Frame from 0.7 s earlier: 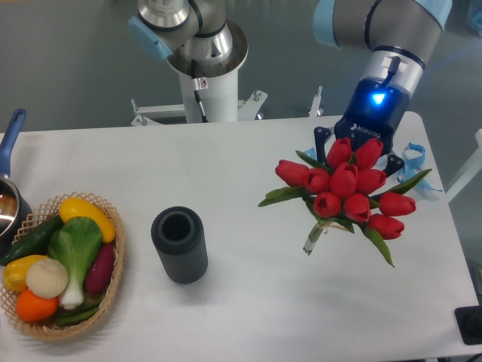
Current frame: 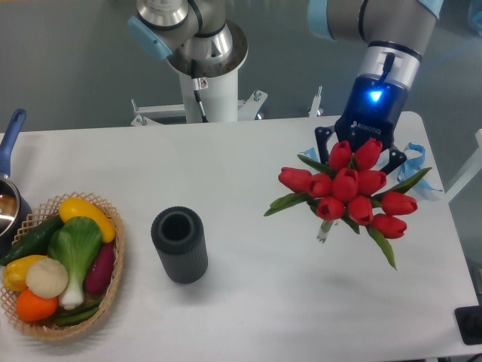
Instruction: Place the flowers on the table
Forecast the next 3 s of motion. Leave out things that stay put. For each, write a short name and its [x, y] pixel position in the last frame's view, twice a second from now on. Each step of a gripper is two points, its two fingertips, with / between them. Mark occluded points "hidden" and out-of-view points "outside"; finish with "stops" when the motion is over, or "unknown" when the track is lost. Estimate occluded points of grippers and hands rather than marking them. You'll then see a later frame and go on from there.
red tulip bouquet: [350, 195] [349, 207] [325, 235] [326, 259] [326, 267] [325, 275] [325, 275]
black two-finger gripper: [342, 190]/[357, 194] [344, 195]/[359, 198] [328, 213]/[340, 219] [325, 247]/[338, 253] [325, 238]/[352, 254] [324, 230]/[367, 255] [360, 172]/[406, 199]

